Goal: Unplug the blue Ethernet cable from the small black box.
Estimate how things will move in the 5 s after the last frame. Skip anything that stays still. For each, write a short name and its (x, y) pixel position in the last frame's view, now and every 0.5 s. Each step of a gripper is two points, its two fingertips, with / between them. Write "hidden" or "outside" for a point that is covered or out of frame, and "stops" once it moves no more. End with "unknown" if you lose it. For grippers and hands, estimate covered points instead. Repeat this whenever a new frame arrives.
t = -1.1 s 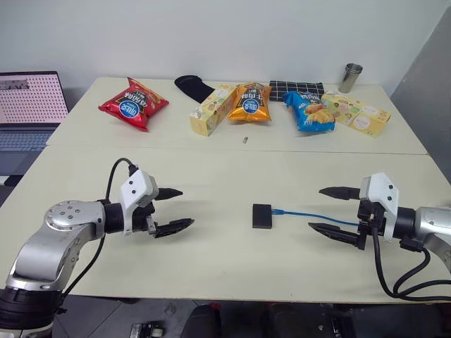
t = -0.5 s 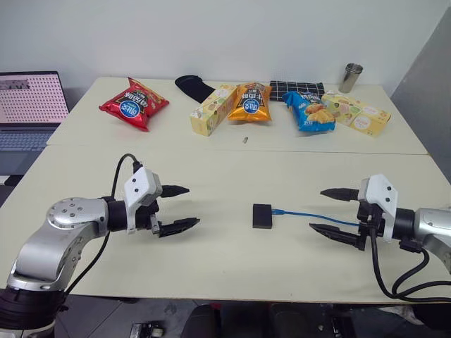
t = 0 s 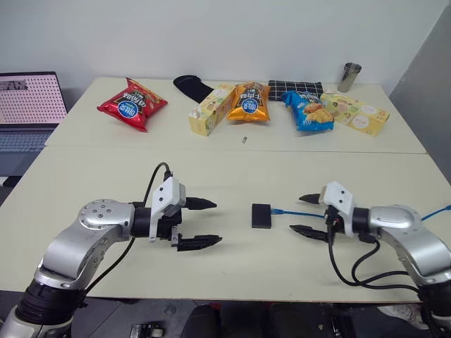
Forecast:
small black box: (262, 216) (262, 216) (261, 213) (239, 206) (235, 202) (231, 200) (231, 208) (234, 213) (234, 213) (235, 215) (219, 223)
blue Ethernet cable: (362, 224) (362, 223) (362, 222) (342, 206) (338, 203) (334, 202) (336, 211) (339, 215) (339, 216) (339, 217) (354, 217)
left gripper: (217, 206)/(223, 239) (217, 207)/(223, 238) (211, 204)/(221, 227) (228, 197)/(237, 209) (236, 195)/(240, 204) (232, 197)/(237, 203) (232, 202)/(235, 213) (235, 206)/(237, 220) (235, 206)/(237, 220) (235, 207)/(237, 221) (221, 215)/(221, 229)
right gripper: (299, 199)/(289, 226) (284, 201)/(281, 218) (278, 204)/(277, 208) (257, 190)/(258, 197) (254, 185)/(255, 193) (252, 185)/(253, 197) (254, 192)/(252, 211) (253, 197)/(249, 214) (251, 202)/(248, 215) (249, 207)/(247, 214) (271, 202)/(270, 208)

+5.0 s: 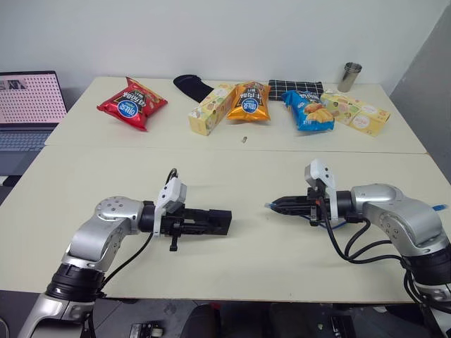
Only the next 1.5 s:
small black box: (219, 223) (215, 202) (195, 180) (181, 168)
blue Ethernet cable: (354, 217) (366, 206) stops
left gripper: (221, 215)/(221, 229) (217, 196)/(218, 207) (195, 177)/(202, 187) (180, 168)/(190, 177)
right gripper: (271, 202)/(270, 208) (294, 160)/(285, 168) (274, 165)/(263, 183) (259, 170)/(250, 193)

